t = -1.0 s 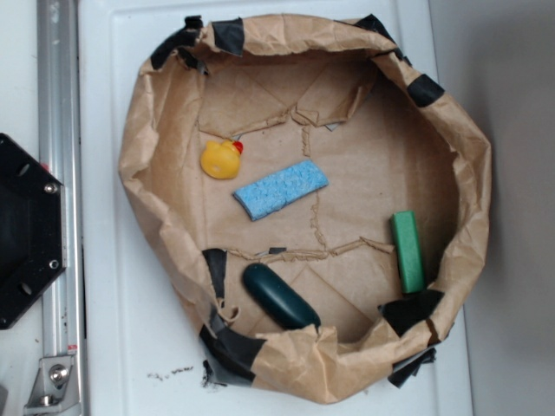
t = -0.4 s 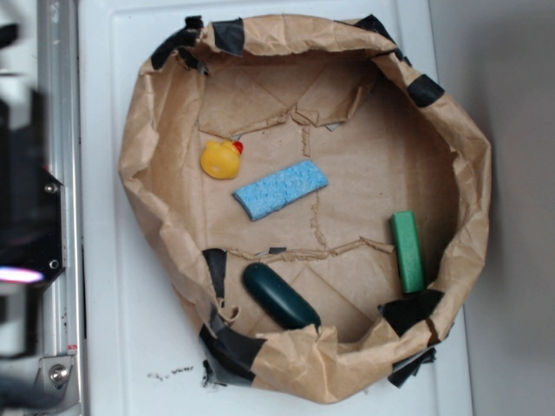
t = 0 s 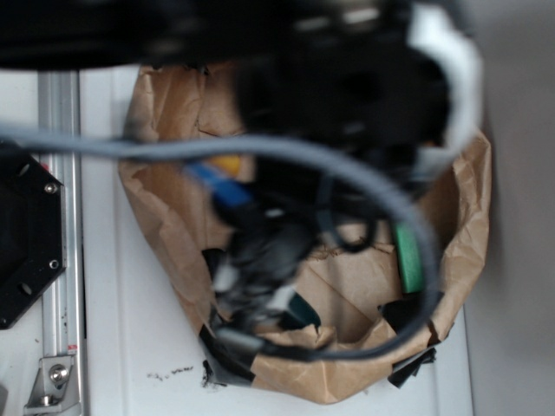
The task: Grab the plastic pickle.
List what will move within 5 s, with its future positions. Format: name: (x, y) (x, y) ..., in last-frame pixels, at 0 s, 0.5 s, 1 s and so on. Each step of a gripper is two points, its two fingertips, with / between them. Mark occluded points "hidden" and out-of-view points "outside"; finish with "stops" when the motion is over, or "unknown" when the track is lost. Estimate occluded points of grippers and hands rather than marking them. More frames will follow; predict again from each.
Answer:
dark green plastic pickle: (281, 299) (281, 299) (281, 299) (281, 299) (281, 299) (281, 300) (283, 302) (312, 280) (350, 249) (357, 249) (353, 256)
blue sponge: hidden (280, 189) (280, 189) (280, 189) (280, 189) hidden hidden hidden (274, 172) (267, 171) (268, 169)
black robot gripper: (282, 156)/(360, 186) (346, 158)/(416, 195) (343, 168)/(415, 206) (309, 186)/(379, 223) (319, 144)/(385, 179) (305, 205)/(370, 244) (284, 247)/(347, 293) (291, 241)/(345, 272) (317, 211)/(359, 227) (304, 198)/(361, 219) (299, 184)/(364, 215)

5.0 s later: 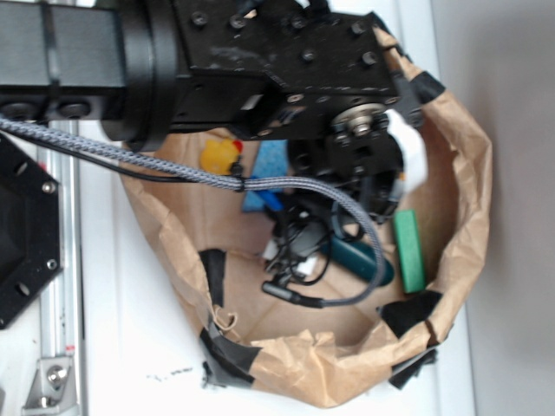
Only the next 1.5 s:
dark green plastic pickle: (353, 256) (352, 253) (354, 242) (353, 237)
black robot gripper: (299, 184)/(364, 215) (349, 213)/(409, 248) (344, 219)/(393, 244) (333, 216)/(379, 236)

